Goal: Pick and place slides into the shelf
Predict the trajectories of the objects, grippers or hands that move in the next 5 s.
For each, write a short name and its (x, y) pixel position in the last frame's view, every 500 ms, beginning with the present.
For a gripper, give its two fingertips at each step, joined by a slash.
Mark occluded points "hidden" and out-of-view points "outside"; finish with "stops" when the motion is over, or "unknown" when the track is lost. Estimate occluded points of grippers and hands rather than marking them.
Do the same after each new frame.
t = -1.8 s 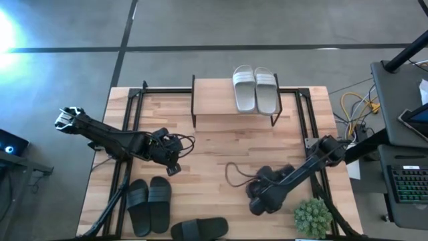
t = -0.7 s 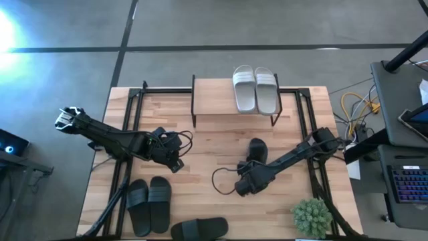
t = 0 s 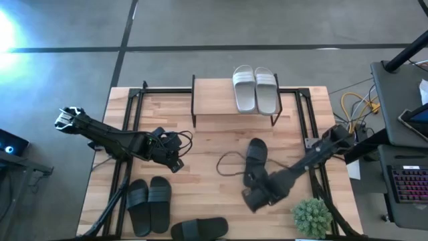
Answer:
black slide sandal: (255, 163) (255, 163) (257, 154) (259, 144) (260, 141) (261, 140) stops
robot's left gripper: (180, 148)/(181, 148) (180, 148)/(180, 148) (180, 147)/(180, 148) (180, 147)/(180, 148) (180, 148)/(180, 148) (179, 148)/(180, 149) (178, 154)/(179, 154) (181, 181)/(181, 182) (175, 191)/(175, 192) (165, 192)/(166, 195) (158, 196)/(158, 200)
robot's right gripper: (257, 191)/(262, 189) (251, 196)/(251, 196) (248, 187)/(248, 187) (251, 167)/(251, 167) (257, 160)/(257, 160) (254, 173)/(254, 173) (245, 215)/(245, 215) (253, 224)/(253, 224) (244, 223)/(245, 223) (213, 211)/(218, 209) (194, 225)/(200, 223)

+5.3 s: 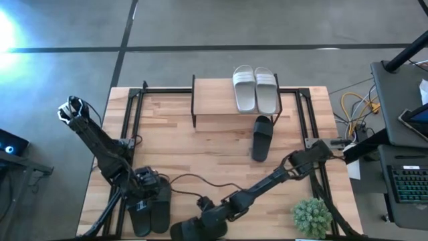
black slide sandal: (199, 229) (202, 225) (232, 195) (237, 172) (238, 172) (240, 171) (240, 171) (241, 170) (243, 167) stops
robot's left gripper: (158, 196)/(158, 200) (158, 196)/(158, 200) (162, 190)/(163, 194) (161, 189)/(161, 193) (165, 183)/(166, 186) (180, 180)/(181, 183) (207, 182)/(207, 182) (228, 172)/(228, 173) (232, 152)/(232, 152) (219, 159)/(219, 159) (193, 153)/(193, 153)
robot's right gripper: (189, 229)/(195, 227) (198, 217)/(198, 217) (228, 182)/(228, 182) (232, 170)/(234, 170) (232, 174)/(241, 172) (231, 173)/(240, 168) (255, 158)/(256, 158) (264, 144)/(264, 144) (265, 144)/(265, 144) (258, 190)/(258, 190) (245, 204)/(245, 204)

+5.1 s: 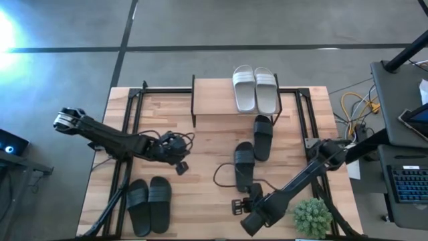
black slide sandal: (244, 167) (244, 152) (244, 147) (244, 144) stops
black slide sandal: (160, 205) (160, 205) (160, 205) (160, 205) (160, 205) (160, 205) (160, 205) (160, 204) (165, 198) (196, 175) (217, 148)
robot's left gripper: (190, 152)/(191, 152) (188, 151)/(188, 151) (187, 154)/(187, 154) (176, 169)/(176, 169) (157, 188)/(157, 190) (154, 205)/(153, 213) (158, 196)/(160, 205) (158, 195)/(160, 203) (163, 185)/(163, 186) (200, 161)/(200, 161) (219, 134)/(219, 134)
robot's right gripper: (244, 202)/(245, 202) (243, 178)/(243, 178) (245, 163)/(245, 163) (234, 186)/(235, 185) (235, 187)/(235, 187) (234, 190)/(238, 187) (242, 185)/(248, 179) (246, 182)/(252, 175) (247, 179)/(254, 173) (253, 154)/(261, 150) (253, 151)/(261, 147)

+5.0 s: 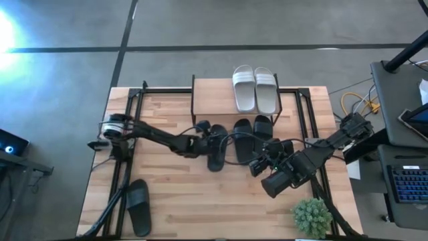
black slide sandal: (138, 208) (138, 208) (138, 208) (139, 207) (141, 206) (142, 204) (157, 191) (201, 159) (203, 149) stops
robot's left gripper: (219, 134)/(219, 134) (224, 131)/(226, 137) (217, 133)/(220, 144) (160, 166)/(162, 177) (137, 198)/(139, 210) (136, 190)/(141, 197) (160, 177)/(160, 177) (203, 145)/(203, 145) (205, 134)/(205, 135) (207, 132)/(210, 140) (199, 144)/(203, 154)

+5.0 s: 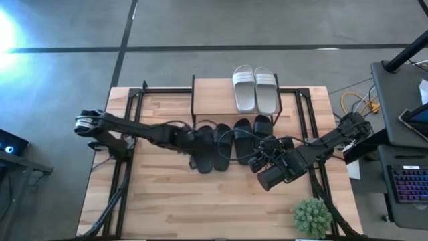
black slide sandal: (223, 147) (223, 147) (223, 147) (223, 147) (223, 147) (223, 144) (223, 141) (223, 137) (224, 131) stops
black slide sandal: (204, 149) (204, 149) (204, 146) (205, 130) (206, 129) (206, 129) (206, 129) (206, 129) (206, 129) (206, 129) (205, 125)
robot's left gripper: (199, 144)/(203, 154) (203, 181)/(203, 182) (207, 178)/(207, 179) (209, 155)/(209, 155) (200, 167)/(200, 167) (181, 168)/(181, 169) (172, 172)/(172, 172) (172, 172)/(172, 172) (185, 173)/(185, 174) (203, 162)/(203, 162) (213, 143)/(213, 144)
robot's right gripper: (255, 149)/(263, 144) (256, 148)/(263, 144) (256, 148)/(263, 143) (257, 147)/(264, 142) (254, 176)/(260, 172) (234, 197)/(234, 197) (222, 181)/(222, 181) (219, 157)/(219, 157) (224, 160)/(224, 160) (242, 165)/(242, 165) (245, 163)/(245, 163)

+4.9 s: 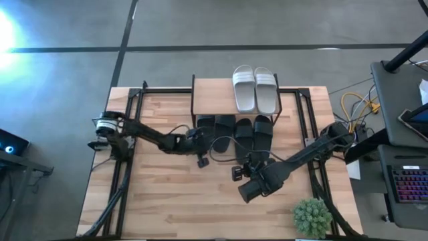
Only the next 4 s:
black slide sandal: (244, 142) (244, 142) (244, 142) (244, 142) (244, 141) (244, 141) (244, 140) (243, 125) (242, 117)
black slide sandal: (224, 130) (224, 130) (224, 130) (225, 125) (225, 116) stops
black slide sandal: (205, 127) (204, 114) stops
robot's left gripper: (211, 147)/(211, 148) (203, 135)/(203, 136) (218, 157)/(218, 157) (231, 148)/(232, 148) (231, 137)/(231, 137) (205, 156)/(205, 156) (191, 151)/(191, 152) stops
robot's right gripper: (245, 163)/(245, 163) (245, 164)/(245, 164) (248, 168)/(248, 168) (255, 170)/(255, 170) (260, 174)/(260, 174) (255, 175)/(255, 175) (248, 167)/(248, 167) (247, 148)/(247, 148) (242, 138)/(242, 138)

